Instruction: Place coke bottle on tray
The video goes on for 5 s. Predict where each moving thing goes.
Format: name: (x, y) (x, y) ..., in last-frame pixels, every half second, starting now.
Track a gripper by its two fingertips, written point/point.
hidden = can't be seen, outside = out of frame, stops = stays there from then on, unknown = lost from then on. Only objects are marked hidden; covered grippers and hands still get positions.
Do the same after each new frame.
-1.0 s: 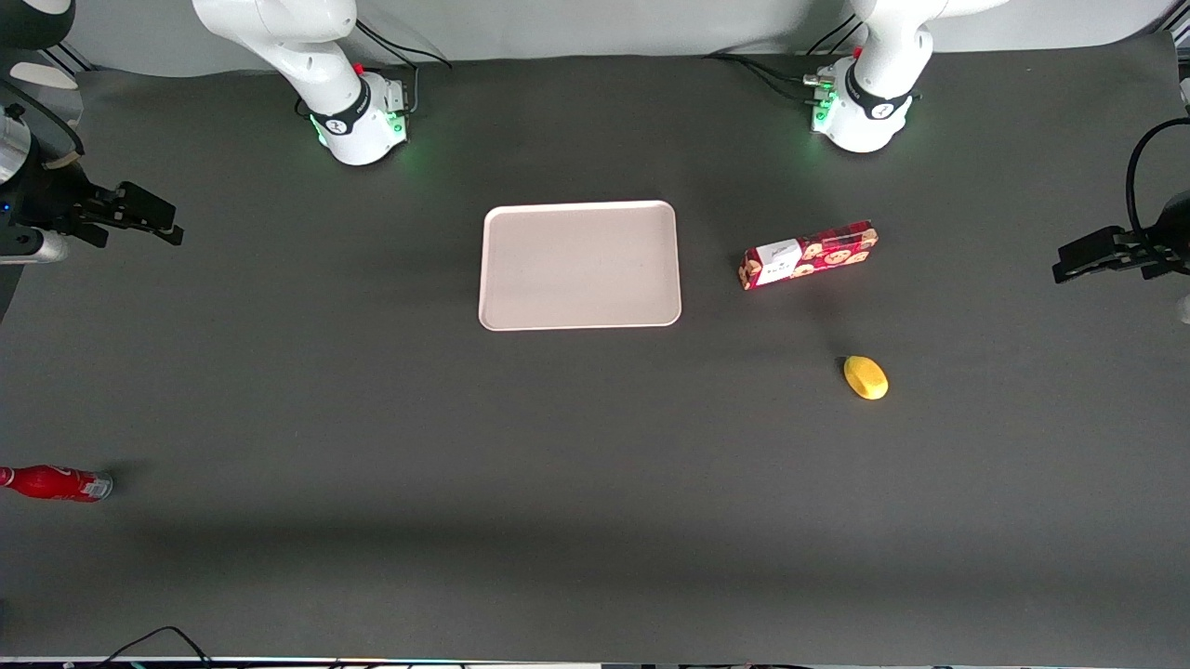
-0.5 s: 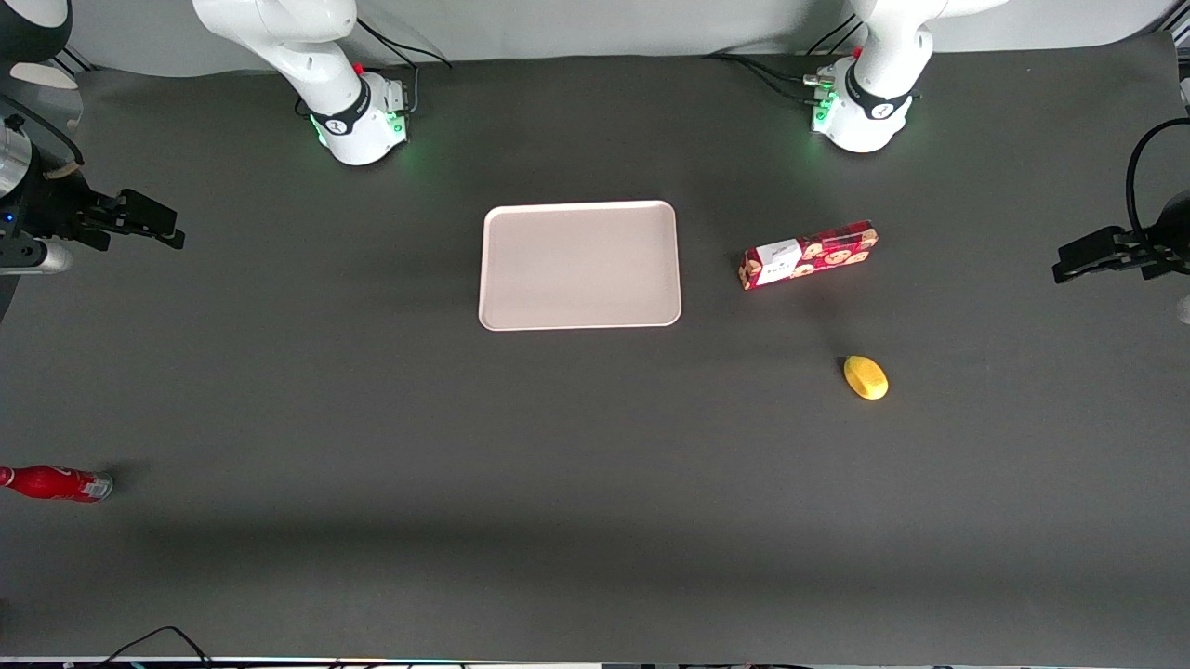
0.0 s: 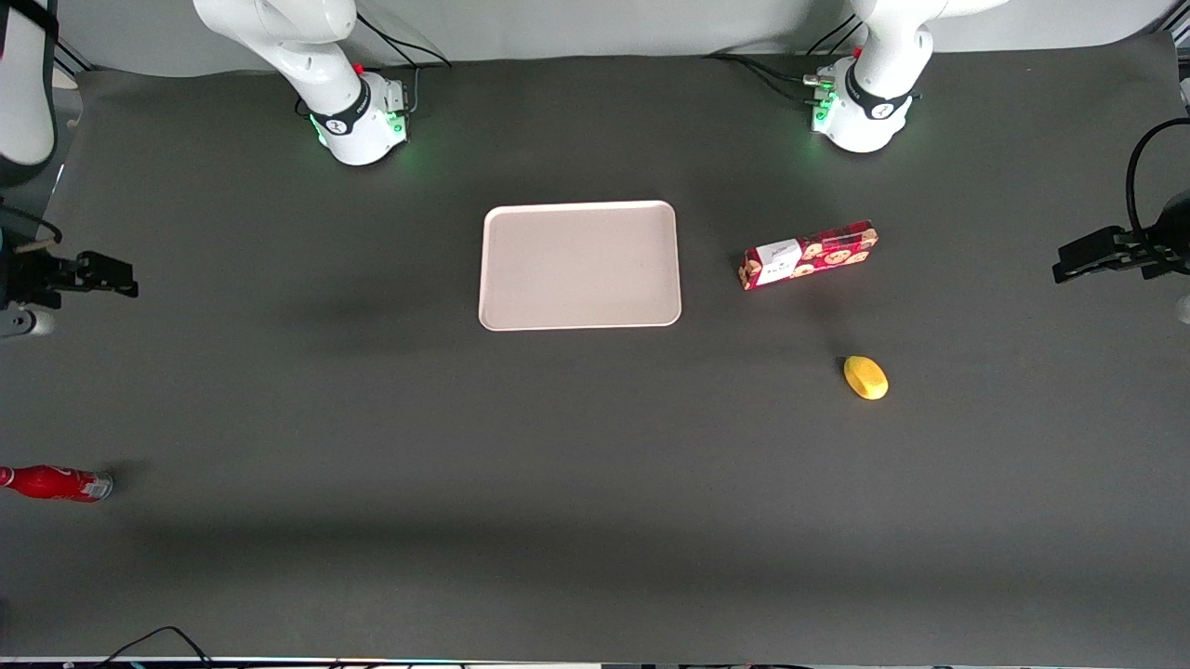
gripper: (63, 303)/(133, 293) (51, 357)/(121, 339) (6, 405)/(82, 375) outside/(23, 409) outside/(7, 419) outside/(20, 444) outside/(18, 447) outside/(21, 452) outside/(27, 459) outside/(25, 464) outside/(16, 470)

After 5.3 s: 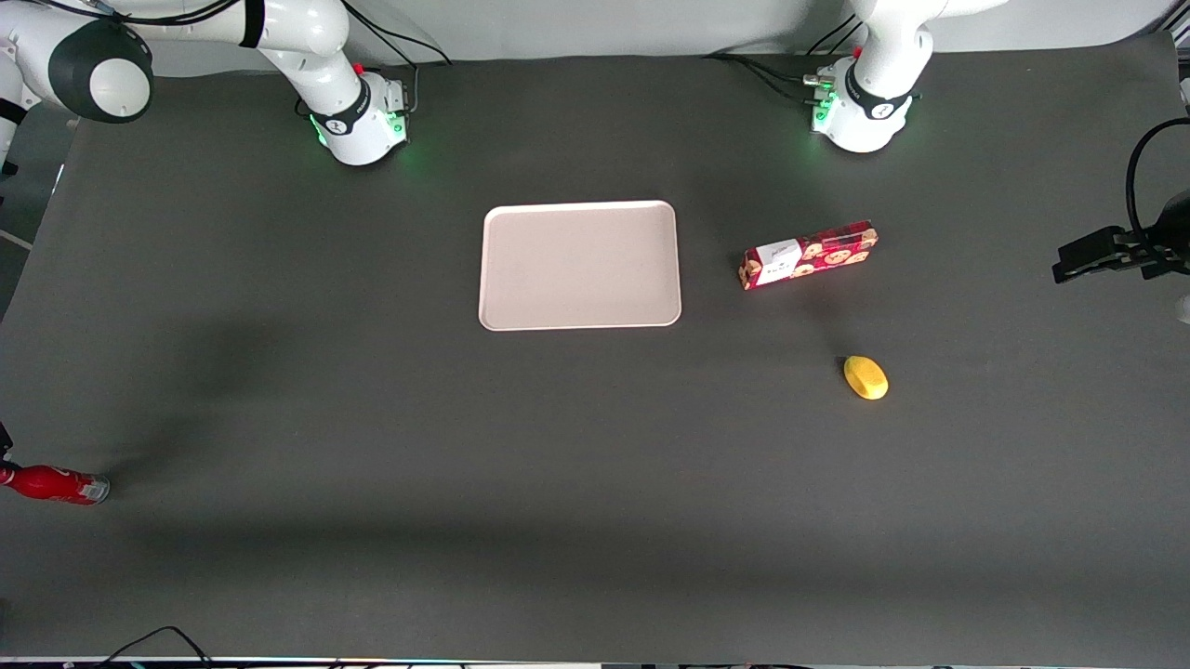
red coke bottle: (54, 485) (56, 464) (70, 419) (127, 354) (209, 286) (290, 239) (370, 242) (450, 245) (506, 247) (514, 241) (516, 235)
gripper: outside/(16, 470) outside/(8, 457) outside/(18, 411) (51, 358)/(75, 347) (119, 296)/(145, 290) (243, 206)/(268, 205) (408, 219)/(429, 223) (471, 227)/(488, 233) (478, 224)/(495, 230) (465, 219)/(508, 235) (367, 226)/(427, 245)

